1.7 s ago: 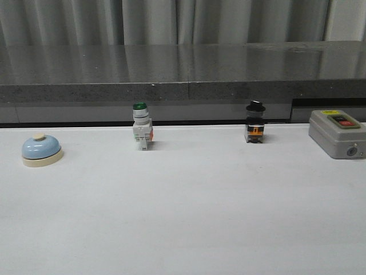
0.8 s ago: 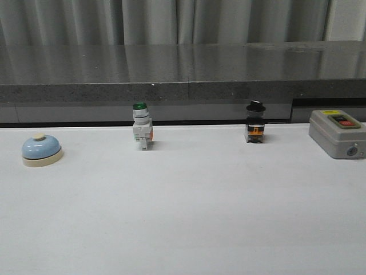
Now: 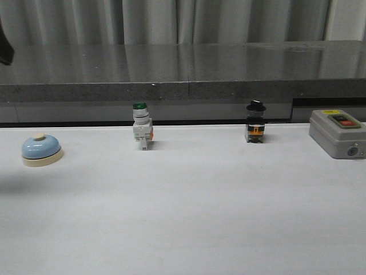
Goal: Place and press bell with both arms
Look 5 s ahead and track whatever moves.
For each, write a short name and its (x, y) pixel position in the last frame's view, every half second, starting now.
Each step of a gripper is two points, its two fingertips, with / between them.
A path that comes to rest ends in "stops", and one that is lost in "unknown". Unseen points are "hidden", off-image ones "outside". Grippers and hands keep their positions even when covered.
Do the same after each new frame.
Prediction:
blue bell with cream base: (42, 151) (42, 151) (42, 151) (54, 126) (67, 100) (116, 102) (201, 145) (208, 187) stops
robot's left gripper: outside/(7, 65) (18, 110)/(55, 110) (24, 150)/(60, 150) (30, 155)/(56, 156) (36, 123)/(61, 124) (110, 90)/(134, 92) (198, 155)/(226, 166) (200, 185)/(229, 199) (200, 178)/(235, 194) (193, 89)/(195, 89) (77, 59)/(77, 59)

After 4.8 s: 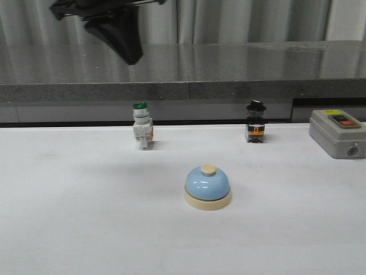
robot's left gripper: (133, 65)/(133, 65) outside outside outside stops
robot's right gripper: outside outside outside outside outside outside outside outside outside (334, 55)/(334, 55) (217, 130)/(217, 130)

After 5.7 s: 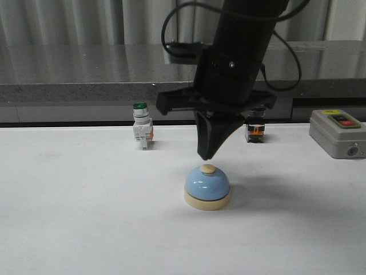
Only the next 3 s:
robot's right gripper: (202, 162)/(202, 162) (305, 102)/(305, 102) outside outside stops

